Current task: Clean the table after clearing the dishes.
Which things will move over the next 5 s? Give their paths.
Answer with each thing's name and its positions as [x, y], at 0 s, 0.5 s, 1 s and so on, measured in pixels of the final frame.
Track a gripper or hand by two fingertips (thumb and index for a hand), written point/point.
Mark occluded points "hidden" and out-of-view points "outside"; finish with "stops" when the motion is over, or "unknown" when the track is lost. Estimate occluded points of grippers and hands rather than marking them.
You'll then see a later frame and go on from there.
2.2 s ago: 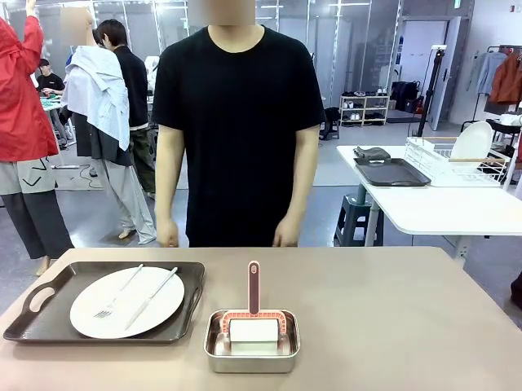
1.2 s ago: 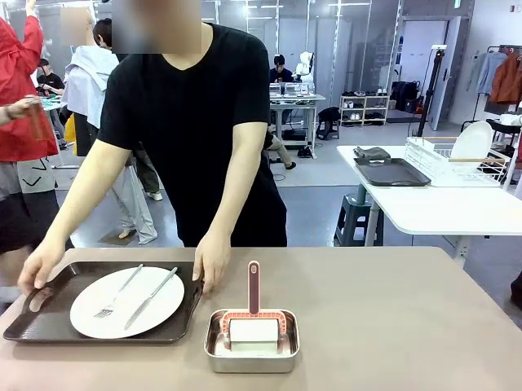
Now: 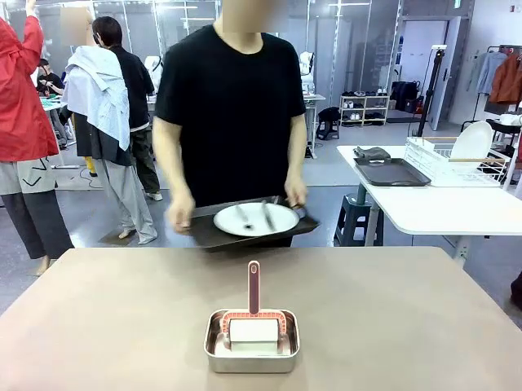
dark serving tray: [250, 223] [308, 200] [367, 177] [386, 165] [389, 168] stops
white plate: [256, 219] [312, 195] [368, 172] [382, 160] [386, 162] [386, 164] stops
silver fork: [243, 217] [304, 195] [365, 173] [382, 161] [386, 164] [386, 166] [386, 168] [386, 169] [384, 158] [385, 132] [387, 106]
silver table knife: [268, 215] [316, 192] [365, 169] [379, 158] [383, 160] [383, 162] stops
dark gray cloth: [372, 153] [372, 153] [372, 153] [372, 153] [372, 153] [372, 153] [372, 153] [371, 153] [372, 142] [378, 125] [385, 110]
human hand on the left: [187, 225]/[181, 232] [286, 208]/[281, 215] [386, 191]/[381, 199] [408, 174]/[404, 182] [405, 173]/[400, 181] [399, 168]/[395, 175] [394, 163]/[390, 170] [388, 160]/[383, 166] [387, 157]/[383, 162] [387, 133]/[383, 140] [384, 108]/[382, 114]
human hand on the right: [291, 202]/[297, 207] [319, 178]/[325, 183] [347, 155]/[352, 159] outside [369, 144]/[373, 148] [365, 147]/[369, 151] [361, 150]/[366, 154] [359, 149]/[365, 153] [361, 135]/[366, 141] [368, 117]/[373, 123] [372, 102]/[379, 109]
robot's left gripper: outside outside outside [150, 154]/[133, 154] [205, 208]/[192, 195] [204, 206]/[191, 194] [235, 222]/[230, 204] [254, 252]/[256, 232] [259, 264]/[259, 248] [260, 276]/[260, 261] [259, 286]/[261, 272]

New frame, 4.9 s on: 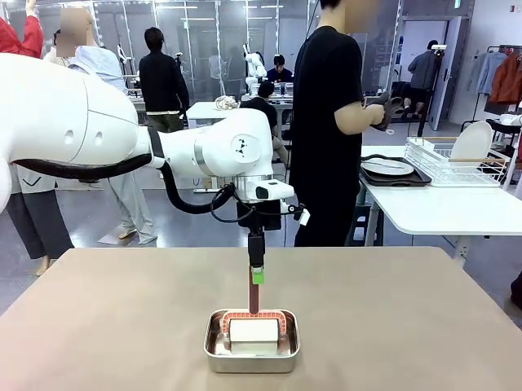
silver fork: [387, 108] [389, 98] [391, 105] [392, 102] [402, 110] [413, 121] [425, 133] [424, 143] stops
silver table knife: [384, 165] [384, 165] [384, 165] [384, 165] [384, 165] [384, 165] [384, 165] [384, 165] [384, 165] [383, 161] [383, 151]
pink lint roller: [254, 308] [254, 308] [254, 308] [254, 308] [229, 302] [198, 294] [166, 287] [166, 288] [174, 288] [183, 291] [183, 295]
dark gray cloth: [385, 112] [384, 105] [388, 108] [388, 108] [376, 111] [363, 115] [349, 119] [346, 121] [346, 126] [355, 131] [369, 135]
human hand on the left: [383, 110]/[381, 116] [385, 100]/[384, 106] [384, 106]/[384, 113] [387, 104]/[387, 110] [401, 109]/[402, 115] [417, 117]/[420, 123] [433, 124]/[437, 130] [413, 123]/[413, 132] [385, 147]/[386, 153] [381, 158]/[381, 163] [394, 146]/[391, 153]
robot's left gripper: [259, 283]/[261, 269] [258, 292]/[260, 279] [258, 294]/[259, 289] [256, 294]/[257, 291] [255, 283]/[255, 280] [196, 230]/[191, 229] [156, 270]/[149, 272] [155, 274]/[148, 276] [161, 272]/[155, 275] [179, 275]/[173, 278] [173, 280]/[168, 284]

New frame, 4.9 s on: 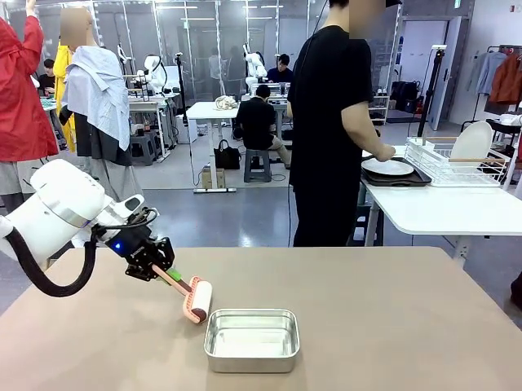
silver table knife: [382, 155] [389, 135] [387, 126] [385, 124] [383, 128] [386, 122] [383, 123] [384, 115] [396, 109] [434, 106] [426, 133]
pink lint roller: [188, 295] [165, 294] [132, 293] [92, 292] [44, 290] [22, 277] [13, 251] [17, 260] [19, 255] [54, 236] [152, 231]
dark gray cloth: [365, 135] [385, 132] [389, 126] [388, 126] [386, 133] [384, 123] [384, 127] [374, 118] [368, 118] [351, 123] [345, 125]
human hand on the left: [394, 150]/[390, 157] [395, 130]/[393, 136] [387, 123]/[386, 130] [381, 122]/[381, 129] [383, 126]/[381, 133] [384, 123]/[383, 129] [382, 123]/[381, 130] [388, 117]/[388, 124] [397, 114]/[397, 120] [431, 109]/[432, 115] [432, 126]/[436, 132]
human hand on the right: outside [380, 121]/[389, 128] [381, 117]/[388, 125] [380, 117]/[386, 124] [378, 121]/[386, 129] [383, 113]/[387, 119] [379, 116]/[385, 124] [373, 112]/[379, 120] [371, 111]/[377, 119] outside outside
robot's left gripper: [176, 280]/[171, 284] [153, 282]/[148, 287] [123, 282]/[118, 287] [70, 277]/[64, 280] [32, 274]/[24, 276] [10, 257]/[0, 258] [2, 241]/outside [4, 245]/outside [4, 244]/outside [47, 210]/[39, 208] [154, 222]/[150, 216]

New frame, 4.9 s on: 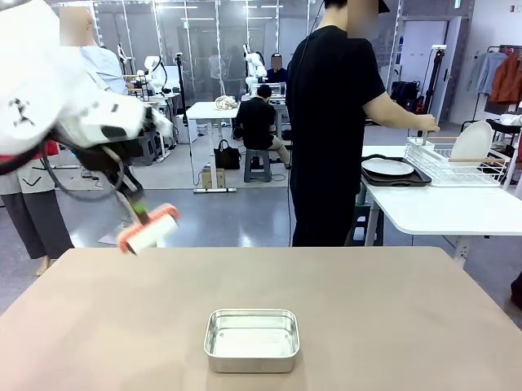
white plate: [387, 167] [387, 167] [384, 158] [381, 148] [383, 143] [385, 138] [384, 137] [388, 135] [429, 115] [459, 118] [454, 140]
silver table knife: [427, 130] [426, 145] stops
pink lint roller: [142, 220] [190, 275] [214, 281] [238, 288] [243, 296] [248, 304] [250, 309] stops
dark gray cloth: [345, 125] [344, 129] [361, 134] [378, 140] [377, 137] [376, 133] [385, 132] [388, 137] [375, 143] [361, 141] [352, 142]
human hand on the left: [433, 124]/[438, 129] [429, 134]/[427, 143] [406, 138]/[404, 148] [383, 143]/[382, 152] [384, 136]/[383, 146] [385, 129]/[384, 139] [385, 127]/[383, 138] [390, 125]/[387, 136] [428, 108]/[426, 119] [461, 107]/[462, 114] [463, 126]/[467, 132]
human hand on the right: outside outside outside outside outside outside outside [379, 130]/[388, 136] [369, 134]/[376, 141] [366, 132]/[372, 140] outside
robot's left gripper: [137, 206]/[133, 201] [185, 264]/[184, 255] [182, 262]/[181, 254] [235, 275]/[236, 266] [263, 281]/[264, 274] [255, 292]/[257, 286] [253, 297]/[254, 292] [253, 298]/[253, 293] [255, 300]/[254, 282] [251, 289]/[251, 267] [242, 278]/[243, 254]

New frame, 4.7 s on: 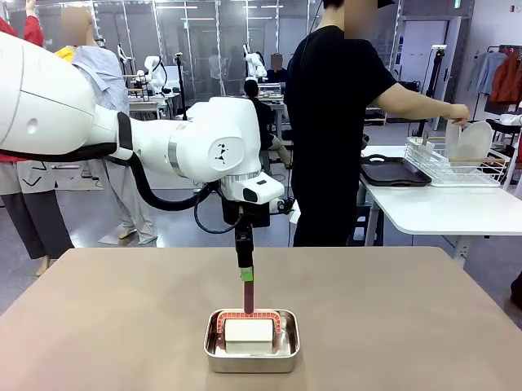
dark gray cloth: [353, 141] [351, 143] [349, 152] [358, 152] [366, 152] stops
human hand on the left: [461, 120]/[465, 125] [464, 130]/[468, 136] [424, 165]/[420, 176] [388, 180]/[383, 188] [358, 192]/[352, 198] [351, 194]/[345, 200] [318, 201]/[313, 207] [269, 211]/[265, 218] [220, 221]/[216, 228] [219, 225]/[215, 231] [207, 240]/[203, 247]
human hand on the right: outside outside outside outside outside outside outside outside [299, 220]/[300, 228] [303, 230]/[305, 237] [301, 246]/[305, 253]
robot's left gripper: [248, 280]/[247, 257] [244, 277]/[244, 253] [246, 276]/[246, 253] [228, 238]/[223, 224] [97, 191]/[88, 204] outside outside stops

